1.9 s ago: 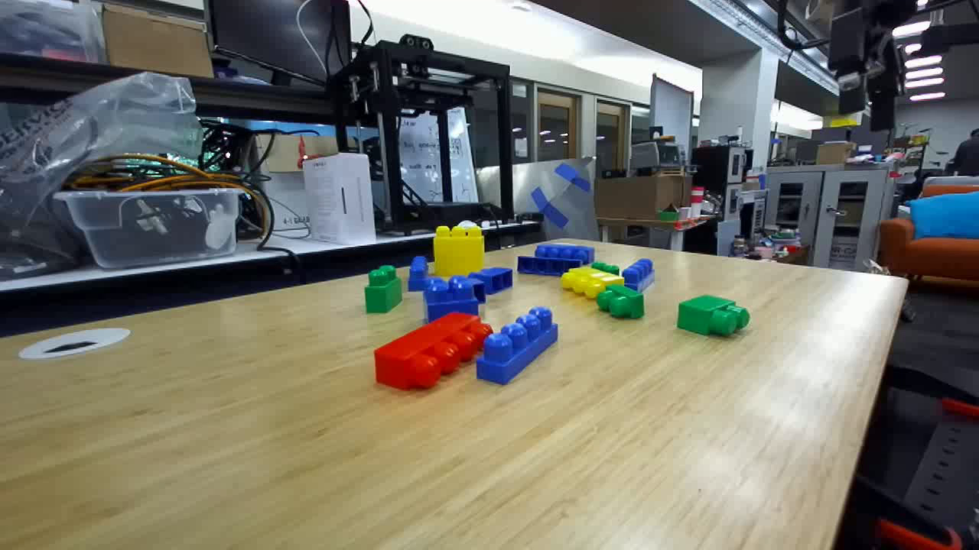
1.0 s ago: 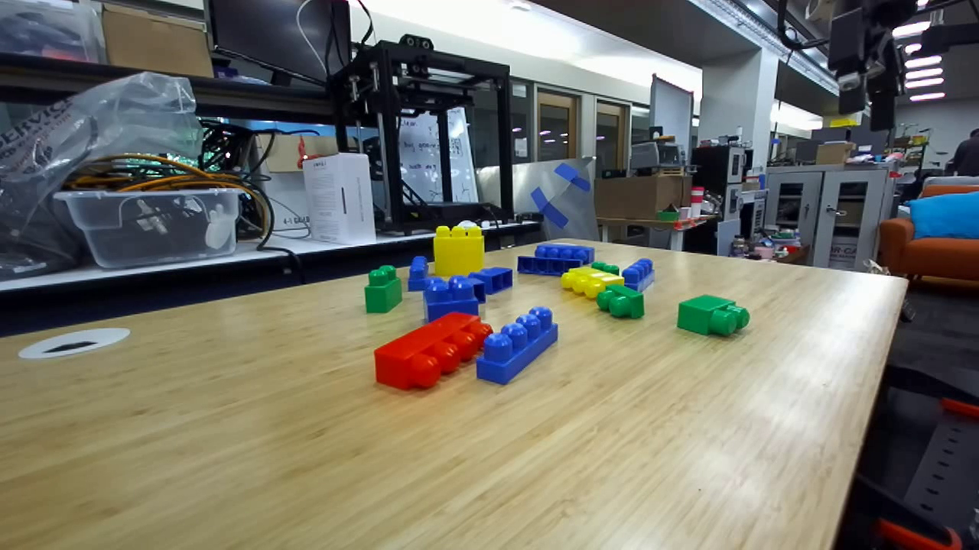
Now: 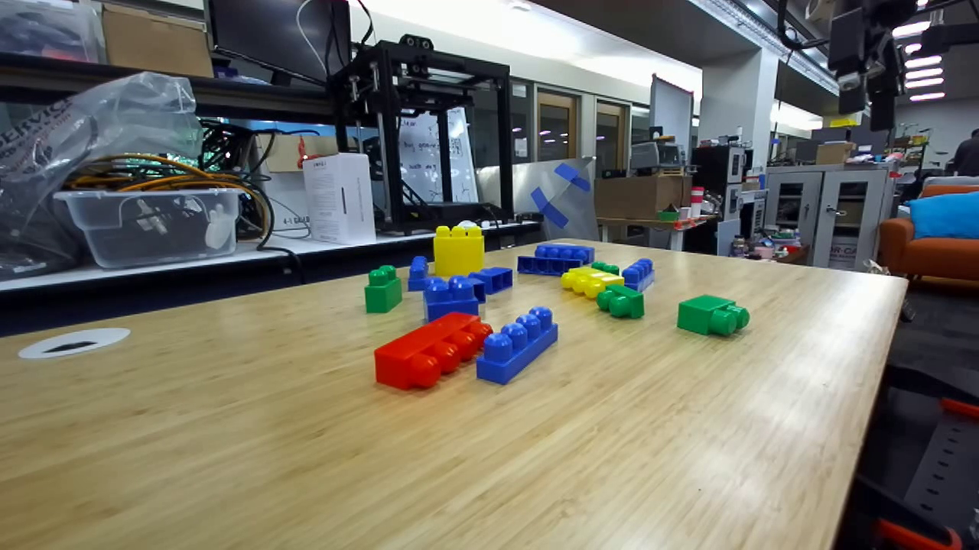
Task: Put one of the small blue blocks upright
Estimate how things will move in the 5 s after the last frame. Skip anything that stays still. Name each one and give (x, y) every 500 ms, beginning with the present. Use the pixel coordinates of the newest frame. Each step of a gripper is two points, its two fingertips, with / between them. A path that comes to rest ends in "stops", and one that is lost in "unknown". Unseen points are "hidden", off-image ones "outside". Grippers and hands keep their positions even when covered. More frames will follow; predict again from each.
gripper: (881, 128)/(855, 113) (881, 128)/(855, 113) (881, 128)/(855, 113) (881, 128)/(855, 113) (881, 128)/(855, 113) (881, 128)/(855, 113) (881, 128)/(855, 113) (881, 128)/(855, 113) (881, 128)/(855, 113) (880, 128)/(855, 113) (838, 126)/(815, 111)

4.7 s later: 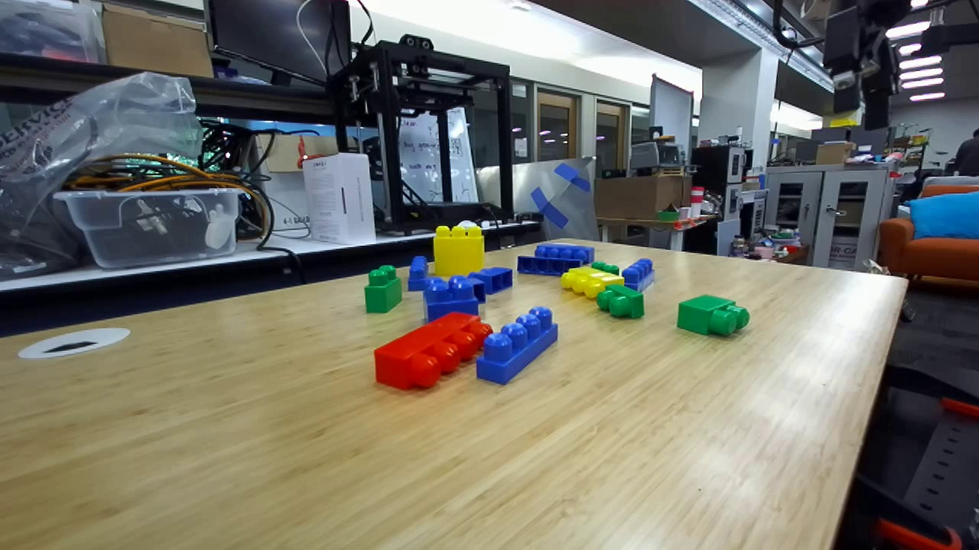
gripper: (874, 127)/(848, 112) (792, 126)/(770, 112) (705, 131)/(683, 123) (641, 138)/(617, 134) (599, 148)/(574, 147) (597, 148)/(571, 148) (580, 150)/(554, 148) (535, 174)/(509, 175) (506, 196)/(479, 198) (501, 220)/(472, 223) (496, 239)/(467, 244)

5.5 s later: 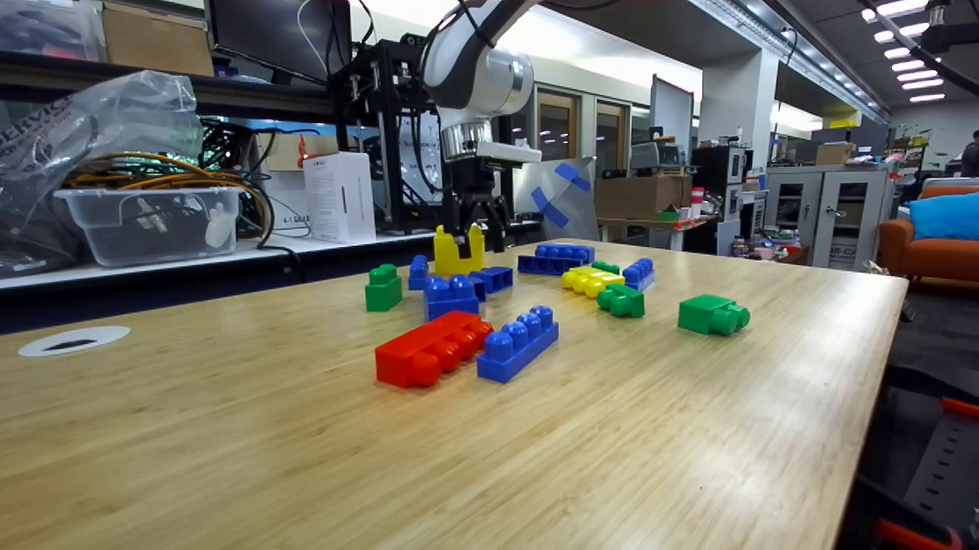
small blue block: (491, 280) (491, 280) (491, 280) (491, 279) (491, 278) (474, 237) (481, 145) (506, 129) (532, 171) (533, 201) (525, 228)
gripper: (498, 254)/(468, 260) (498, 261)/(469, 269) (500, 267)/(471, 276) (499, 268)/(470, 277) (496, 273)/(476, 280) (484, 248)/(465, 253) (472, 127)/(460, 120) (511, 111)/(517, 96) (527, 168)/(548, 157) (517, 197)/(548, 188) (510, 226)/(542, 219)

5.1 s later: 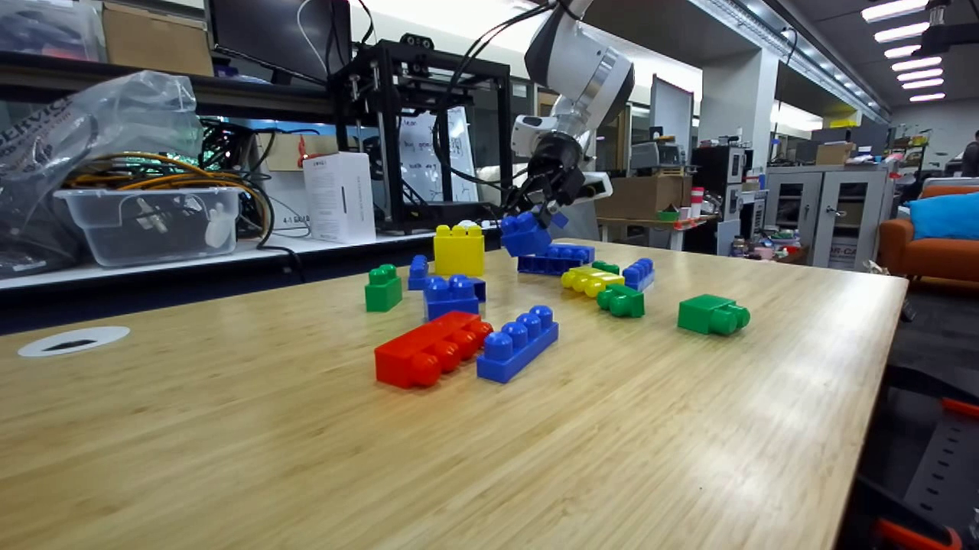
small blue block: (523, 235) (521, 243) (519, 251) (522, 256) (523, 257) (524, 257) (525, 257) (527, 259) (529, 266) stops
gripper: (510, 235)/(542, 229) (508, 248)/(539, 243) (505, 249)/(536, 244) (510, 256)/(541, 253) (510, 255)/(540, 253) (511, 255)/(541, 253) (512, 253)/(543, 251) (511, 256)/(545, 256) (513, 264)/(549, 264) (511, 268)/(547, 268) (507, 269)/(544, 268)

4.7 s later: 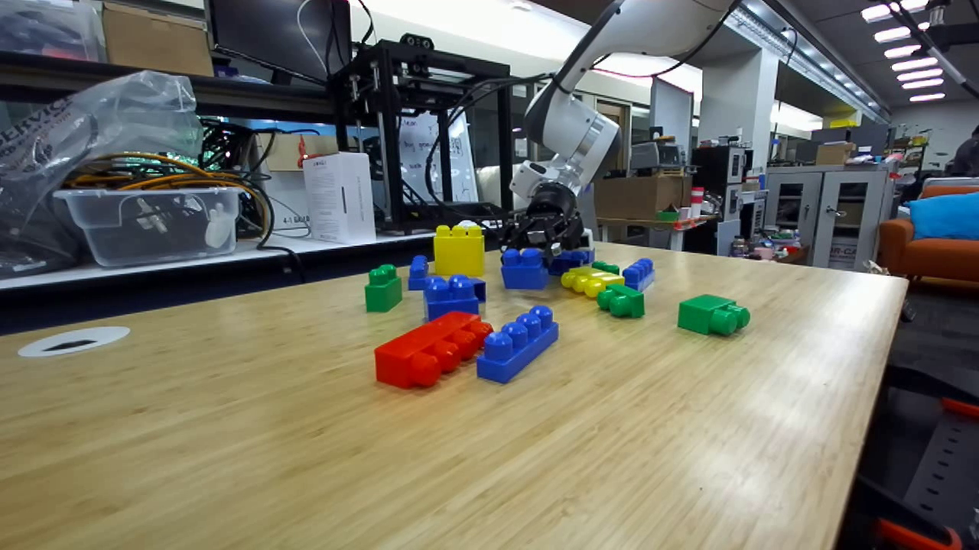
gripper: (508, 268)/(545, 268) (507, 271)/(543, 270) (507, 273)/(543, 273) (505, 272)/(546, 273) (501, 268)/(551, 269) (493, 213)/(540, 217) (491, 148)/(534, 150) (485, 124)/(516, 124) (493, 133)/(510, 130) (511, 152)/(519, 147) (514, 153)/(519, 148)

